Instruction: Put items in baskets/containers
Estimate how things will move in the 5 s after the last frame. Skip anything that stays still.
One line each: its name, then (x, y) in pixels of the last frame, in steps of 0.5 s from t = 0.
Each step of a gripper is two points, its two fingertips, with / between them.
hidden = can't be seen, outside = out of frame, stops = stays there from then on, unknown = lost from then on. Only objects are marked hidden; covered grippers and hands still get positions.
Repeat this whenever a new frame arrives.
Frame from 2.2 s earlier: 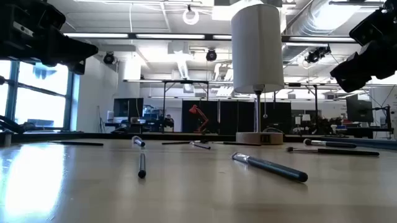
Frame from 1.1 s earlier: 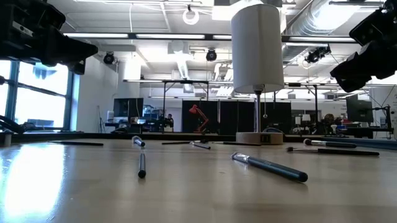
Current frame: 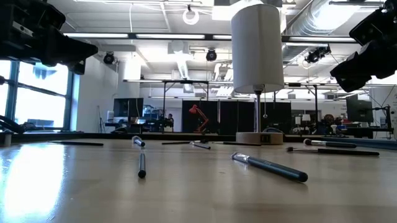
thick makeup brush: (138, 141) (138, 141) (138, 141) (138, 141) (138, 141) (138, 141) (139, 140) (147, 135) (156, 67) hidden hidden
robot's left gripper: (96, 55)/(96, 55) (96, 55)/(96, 55) (112, 56)/(112, 56) (149, 69)/(149, 69) (140, 112)/(143, 112) (129, 134)/(140, 133) (134, 143)/(144, 142) (149, 136)/(149, 136) (162, 60)/(162, 59) outside outside

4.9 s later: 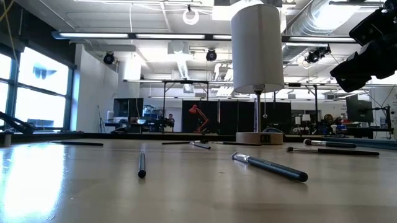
robot's left gripper: outside outside outside outside outside outside outside (177, 20)/(181, 10) (182, 68)/(188, 60) (139, 108)/(146, 103) (137, 109)/(143, 105)
robot's right gripper: (333, 75)/(333, 75) (333, 75)/(333, 75) (333, 74)/(333, 75) (333, 74)/(333, 75) (333, 74)/(333, 75) (333, 75)/(333, 75) (333, 75)/(333, 75) (333, 75)/(333, 75) (329, 75)/(329, 76) (315, 50)/(315, 50) (269, 61)/(269, 61)

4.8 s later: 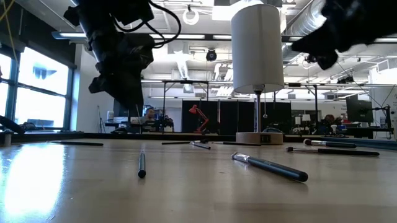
long black makeup brush: (333, 152) (333, 152) (333, 152) (333, 152) (334, 152) (303, 117) (240, 44) (200, 4) (191, 4) (193, 6) (193, 7)
robot's left gripper: (134, 110)/(141, 106) (137, 100)/(141, 95) (118, 85)/(120, 78) (118, 83)/(119, 75) (117, 82)/(119, 74) (120, 81)/(122, 74) (161, 26)/(162, 16) outside outside outside outside
robot's right gripper: (288, 49)/(288, 49) (276, 98)/(276, 98) (284, 135)/(286, 135) (285, 151)/(286, 150) (295, 159)/(295, 158) (278, 127)/(278, 127) (218, 7)/(218, 7) outside outside outside outside

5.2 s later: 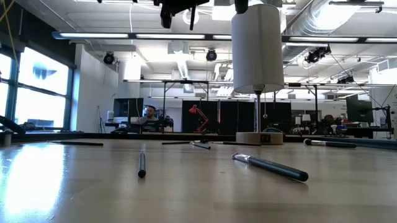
long black makeup brush: (194, 7) (195, 9) (167, 6) hidden hidden hidden hidden hidden hidden hidden hidden
robot's left gripper: outside outside outside outside outside outside outside outside outside outside (154, 35)/(154, 35)
robot's right gripper: outside outside outside (253, 38)/(254, 39) (238, 64)/(238, 64) (253, 90)/(253, 90) (255, 92)/(255, 92) (255, 91)/(255, 91) (254, 91)/(254, 91) (249, 91)/(249, 91) (285, 126)/(285, 126)

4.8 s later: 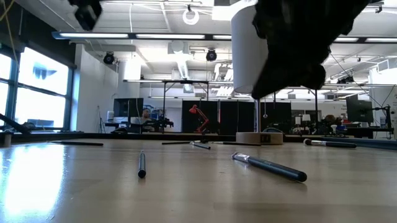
robot's left gripper: outside (174, 72)/(174, 72) (201, 84)/(201, 84) (209, 100)/(212, 99) (202, 123)/(208, 122) (197, 125)/(202, 124) (200, 104)/(205, 102) (181, 75)/(186, 68) (155, 44)/(155, 42) (107, 31)/(107, 31) (75, 29)/(75, 29)
robot's right gripper: (254, 101)/(254, 101) (318, 136)/(318, 136) (313, 136)/(313, 136) (307, 130)/(307, 130) (303, 130)/(303, 130) (297, 129)/(297, 129) (297, 129)/(297, 129) (279, 121)/(279, 121) (247, 103)/(247, 103) (180, 106)/(180, 106) (165, 127)/(165, 127)

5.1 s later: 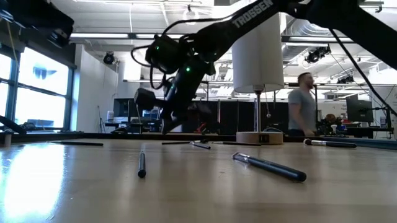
thin black makeup brush: (185, 142) (186, 143) (191, 144) (194, 144) (194, 144) (194, 144) (194, 144) (194, 144) hidden hidden hidden
slim black makeup brush: (236, 144) (236, 144) (236, 144) (236, 144) (236, 144) (236, 144) (253, 144) (270, 144) stops
robot's left gripper: (73, 23)/(73, 23) (69, 14)/(69, 14) (70, 14)/(70, 14) (72, 16)/(72, 16) (73, 17)/(73, 17) (73, 17)/(73, 17) (73, 17)/(73, 17) (77, 26)/(77, 26) (87, 24)/(87, 24) (101, 30)/(101, 30) (100, 30)/(100, 30)
robot's right gripper: (165, 131)/(165, 131) (172, 148)/(172, 148) (185, 147)/(185, 147) (183, 115)/(185, 115) (190, 126)/(200, 127) (197, 142)/(206, 142) (191, 146)/(192, 146) (179, 150)/(179, 150) (183, 130)/(183, 130) (159, 35)/(159, 35) outside

